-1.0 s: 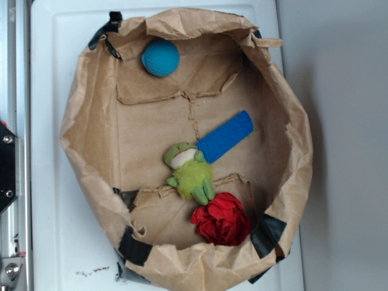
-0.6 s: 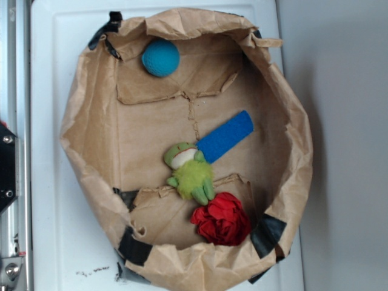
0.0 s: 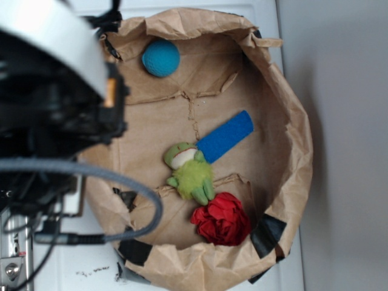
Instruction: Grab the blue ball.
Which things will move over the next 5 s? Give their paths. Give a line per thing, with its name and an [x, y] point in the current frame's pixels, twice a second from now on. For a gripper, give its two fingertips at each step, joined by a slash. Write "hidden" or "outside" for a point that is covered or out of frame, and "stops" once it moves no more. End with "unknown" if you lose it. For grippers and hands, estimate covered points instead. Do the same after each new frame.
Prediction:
black robot gripper: [64, 155]/[76, 100] [133, 124]/[145, 73] [145, 124]/[158, 76] [166, 91]/[183, 48] [136, 82]/[159, 45] [140, 97]/[161, 59] [153, 95]/[173, 58] [147, 81]/[167, 46] [138, 70]/[158, 36] [145, 72]/[159, 36] [151, 74]/[161, 36]

